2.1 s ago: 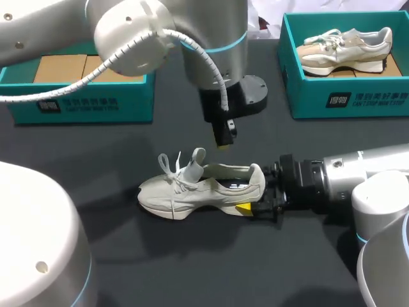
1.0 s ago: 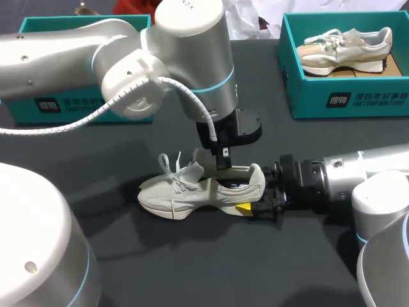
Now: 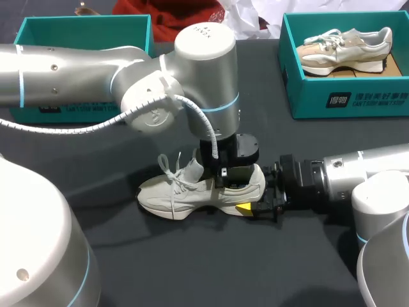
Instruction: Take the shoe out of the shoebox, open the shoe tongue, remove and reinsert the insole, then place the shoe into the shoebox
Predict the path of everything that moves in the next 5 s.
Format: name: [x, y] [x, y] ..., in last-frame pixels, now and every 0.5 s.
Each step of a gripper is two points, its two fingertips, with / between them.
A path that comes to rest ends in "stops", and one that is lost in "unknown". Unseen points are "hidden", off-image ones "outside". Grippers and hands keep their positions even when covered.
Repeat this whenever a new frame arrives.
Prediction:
blue and black insole: [202, 193] [202, 193] [202, 193] [202, 192] [202, 192] [201, 191] [200, 189] [196, 184] [200, 181] [206, 180] [208, 181]
robot's left gripper: [222, 193]/[222, 193] [211, 200]/[211, 200] [211, 198]/[210, 204] [210, 192]/[210, 203] [209, 195]/[209, 196] [207, 192]/[207, 193] [202, 186]/[202, 186] [194, 182]/[194, 182] [202, 181]/[202, 181] [210, 174]/[210, 177] [215, 165]/[217, 179]

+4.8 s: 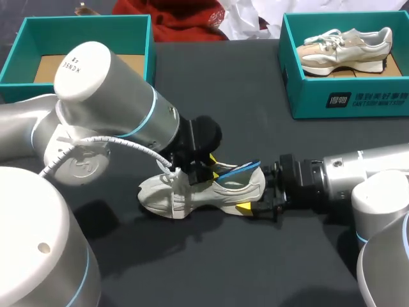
blue and black insole: [208, 181] [208, 181] [208, 181] [208, 181] [208, 181] [208, 181] [213, 178] [219, 174] [231, 165] [237, 154] [238, 146]
robot's left gripper: [213, 166]/[215, 178] [218, 164]/[220, 179] [225, 164]/[227, 181] [229, 165]/[233, 186] [234, 165]/[238, 187] [238, 165]/[242, 179] [243, 167]/[244, 169] [252, 160]/[252, 163] [265, 155]/[266, 157] [268, 141]/[269, 143] [259, 139]/[260, 141]

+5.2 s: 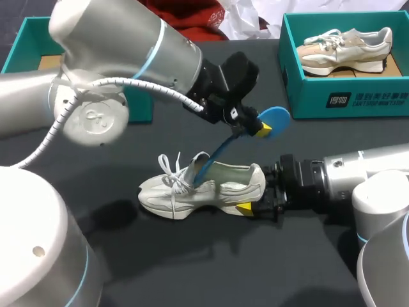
blue and black insole: [238, 143] [232, 145] [231, 143] [219, 141] [198, 141] [176, 140] [183, 138] [190, 136] stops
robot's left gripper: [267, 130]/[268, 132] [268, 121]/[268, 123] [264, 113]/[264, 115] [238, 111]/[238, 113] [209, 101]/[209, 103] [186, 105]/[186, 107] [192, 97]/[192, 99] [200, 99]/[200, 100] stops
robot's right gripper: [237, 208]/[237, 182] [237, 208]/[237, 182] [237, 208]/[237, 182] [237, 208]/[237, 182] [237, 208]/[237, 182] [237, 208]/[237, 182] [237, 208]/[237, 182] [238, 207]/[238, 181] [245, 205]/[246, 178] [252, 205]/[252, 177] [267, 199]/[264, 171]

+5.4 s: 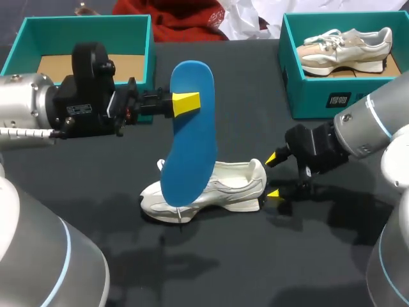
robot's right gripper: [270, 198]/[268, 169] [271, 197]/[268, 168] [267, 187]/[265, 158] [264, 188]/[263, 157] [251, 185]/[250, 154] [236, 174]/[233, 143] [227, 173]/[224, 143] [220, 181]/[215, 153] [219, 186]/[215, 162] [219, 181]/[218, 175] [220, 180]/[219, 179]

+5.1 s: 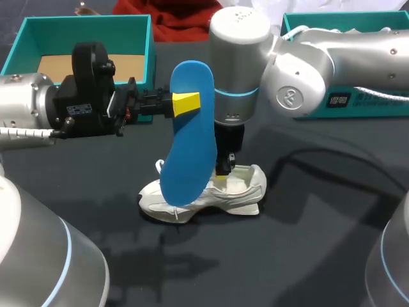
white sneaker: [203, 192] [204, 189] [207, 187] [211, 185] [214, 184] [216, 184] stops
blue and black insole: [190, 135] [190, 135] [190, 135] [190, 135] [190, 135] [190, 135] [190, 135] [190, 135] [190, 132] [191, 126] [191, 105]
robot's left gripper: [199, 98]/[199, 99] [199, 98]/[199, 99] [199, 98]/[199, 99] [199, 98]/[199, 99] [199, 98]/[199, 99] [199, 98]/[199, 99] [199, 98]/[199, 99] [199, 98]/[199, 99] [199, 98]/[199, 99] [200, 96]/[200, 98] [193, 83]/[192, 86]
robot's right gripper: [219, 180]/[219, 179] [223, 181]/[223, 180] [227, 184]/[228, 183] [226, 190]/[227, 189] [225, 191]/[226, 191] [228, 191]/[229, 190] [228, 196]/[230, 195] [217, 185]/[240, 184] [215, 169]/[243, 173] [232, 159]/[255, 168] [244, 138]/[260, 154]

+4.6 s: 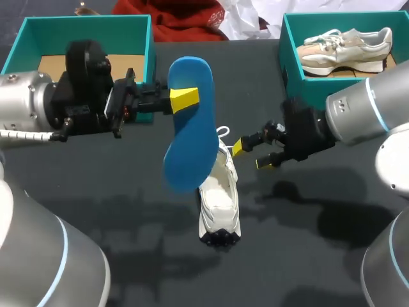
blue and black insole: [192, 125] [191, 100] [196, 88] [201, 86] [205, 85] [207, 91] [211, 100] [216, 103] [221, 105] [225, 108] [223, 110]
robot's left gripper: [197, 91]/[197, 93] [194, 82]/[194, 85] [200, 84]/[200, 88] [204, 90]/[204, 94] [209, 98]/[208, 100] [213, 112]/[213, 115] [219, 123]/[218, 124] [224, 125]/[223, 127] [234, 129]/[233, 130] [236, 132]/[235, 133] [234, 133]/[233, 134]
robot's right gripper: [233, 153]/[255, 164] [245, 138]/[261, 153] [252, 118]/[261, 139] [258, 108]/[265, 132] [262, 95]/[265, 122] [264, 83]/[264, 114] [261, 81]/[260, 111] [240, 81]/[241, 110] [225, 85]/[227, 113] [223, 98]/[223, 106] [224, 100]/[225, 105]

